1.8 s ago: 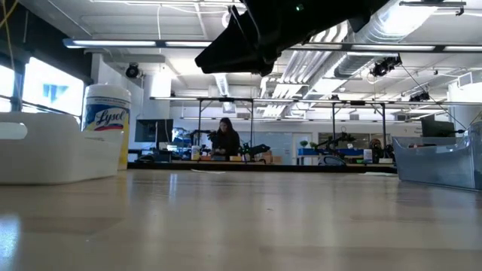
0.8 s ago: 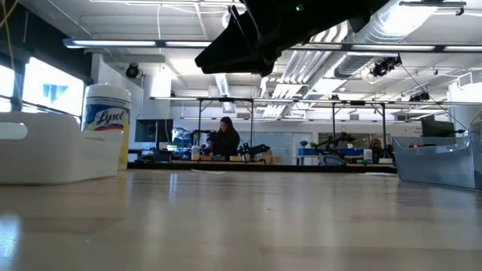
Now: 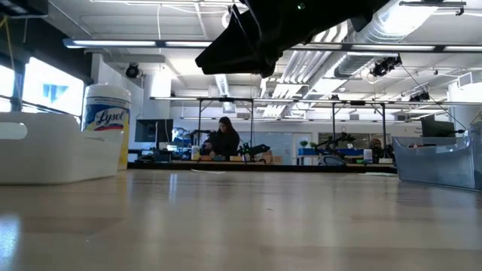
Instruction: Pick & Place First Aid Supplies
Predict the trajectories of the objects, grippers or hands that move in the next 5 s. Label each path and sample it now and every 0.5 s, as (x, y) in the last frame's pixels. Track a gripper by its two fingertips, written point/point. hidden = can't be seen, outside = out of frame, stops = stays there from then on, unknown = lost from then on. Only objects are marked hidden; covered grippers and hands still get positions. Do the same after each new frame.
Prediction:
white wrapped bandage: hidden (10, 49) (76, 92) hidden hidden hidden hidden hidden hidden hidden hidden
robot's left gripper: outside outside (76, 64)/(76, 64) (91, 122)/(91, 122) (92, 133)/(92, 133) (84, 138)/(80, 139) (92, 111)/(81, 114) (196, 84)/(195, 85) (221, 134)/(224, 135) (220, 160)/(223, 161) (215, 168)/(219, 169)
robot's right gripper: (197, 63)/(203, 69) (201, 69)/(206, 76) (201, 67)/(206, 75) (201, 67)/(206, 75) (201, 68)/(206, 75) (201, 68)/(206, 75) (200, 68)/(206, 77) (286, 61)/(291, 65) (308, 98)/(311, 105) stops

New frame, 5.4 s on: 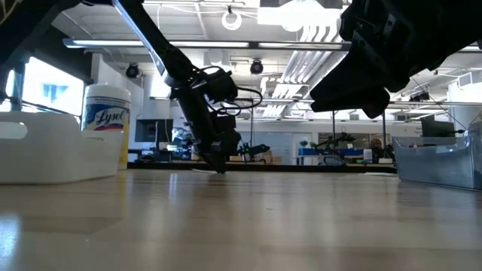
white wrapped bandage: (208, 172) (206, 172) (187, 133) hidden hidden hidden hidden hidden hidden hidden hidden
robot's left gripper: (217, 173)/(220, 174) (218, 170)/(218, 170) (200, 122)/(200, 122) (89, 64)/(89, 64) (72, 123)/(72, 123) (85, 138)/(85, 138) (97, 137)/(96, 137) (97, 118)/(85, 119) (85, 113)/(80, 112) (81, 117)/(76, 116) (61, 110)/(53, 109)
robot's right gripper: (311, 96)/(312, 107) (312, 97)/(313, 108) (323, 96)/(323, 107) (321, 94)/(322, 104) (310, 95)/(314, 103) (299, 105)/(303, 112) (297, 107)/(301, 113) (297, 107)/(301, 114) (420, 53)/(400, 75) outside outside

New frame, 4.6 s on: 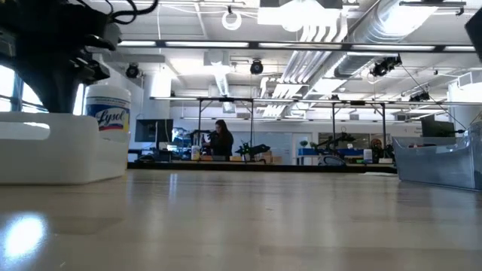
white wrapped bandage: hidden hidden (404, 206) (404, 206) (378, 202) (341, 199) (311, 197) (289, 194) (274, 191) stops
robot's left gripper: (70, 117)/(64, 116) (61, 106)/(54, 105) (70, 79)/(61, 78) (74, 78)/(66, 76) (85, 73)/(78, 72) (94, 64)/(87, 62) (101, 69)/(95, 68) (101, 69)/(94, 68) (99, 70)/(92, 68) (107, 63)/(101, 62) (108, 53)/(101, 51)
robot's right gripper: outside outside (321, 195)/(313, 193) (305, 171)/(297, 169) (342, 197)/(329, 191) (250, 175)/(250, 170) (328, 178)/(312, 177) (310, 196)/(297, 193) (258, 178)/(255, 176) (324, 188)/(313, 183) (290, 175)/(283, 168)

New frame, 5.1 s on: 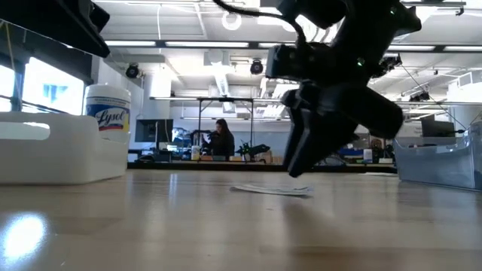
white wrapped bandage: (272, 190) (268, 190) (271, 190) (269, 189) (263, 187) (263, 187) (263, 187) (263, 187) (267, 187) (259, 155) (208, 108)
robot's left gripper: (108, 53)/(101, 51) (112, 53)/(106, 51) (157, 57)/(152, 55) (222, 114)/(221, 114) (254, 167)/(255, 169) (293, 179)/(297, 183) (285, 170)/(299, 178) (281, 189)/(293, 196) (277, 200)/(281, 202) (277, 169)/(277, 169) (219, 88)/(219, 88)
robot's right gripper: (291, 174)/(285, 167) (306, 189)/(297, 186) (292, 179)/(285, 174) (302, 196)/(288, 187) (283, 180)/(276, 167) (326, 130)/(321, 123) (340, 133)/(336, 126) (342, 127)/(337, 121) (340, 126)/(336, 121) (342, 127)/(337, 121) (347, 126)/(342, 121)

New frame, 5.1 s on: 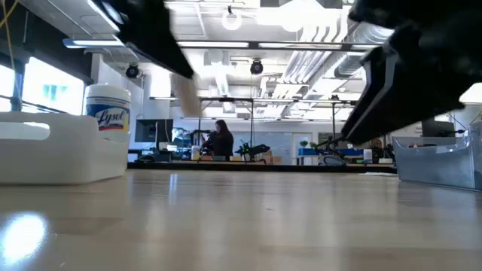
white wrapped bandage: (188, 95) (96, 105) hidden hidden hidden hidden hidden hidden hidden hidden hidden
robot's left gripper: (194, 76)/(194, 76) (105, 92)/(105, 92) (105, 130)/(105, 130) (120, 136)/(120, 136) (116, 136)/(116, 136) (106, 124)/(106, 124) (109, 124)/(109, 124) (105, 135)/(105, 135) (109, 133)/(105, 134) (115, 78)/(109, 71) outside
robot's right gripper: (350, 138)/(344, 132) (323, 155)/(322, 149) (291, 143)/(292, 140) (291, 145)/(291, 142) (291, 145)/(291, 143) (291, 145)/(292, 143) (292, 146)/(293, 144) (293, 147)/(293, 145) (293, 147)/(293, 145) (291, 145)/(291, 143) (289, 142)/(290, 142)

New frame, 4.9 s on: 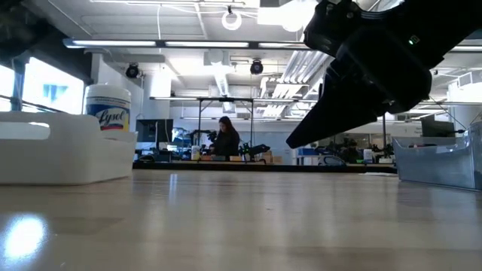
square white wipe packet: hidden hidden (40, 206) (89, 203) (102, 202) (102, 202) (105, 202) (110, 200) (114, 199) (113, 199) (124, 197)
robot's left gripper: outside outside (32, 202)/(5, 212) (136, 169)/(127, 176) (114, 75)/(108, 75) (116, 75)/(110, 75) (118, 72)/(113, 72) stops
robot's right gripper: (290, 144)/(291, 143) (284, 137)/(285, 137) (279, 130)/(280, 131) (269, 111)/(268, 115) (180, 113)/(181, 115) (88, 214)/(100, 198) (121, 235)/(130, 222) (126, 233)/(136, 222) (132, 229)/(136, 224) (133, 228)/(135, 225) (134, 203)/(141, 194)

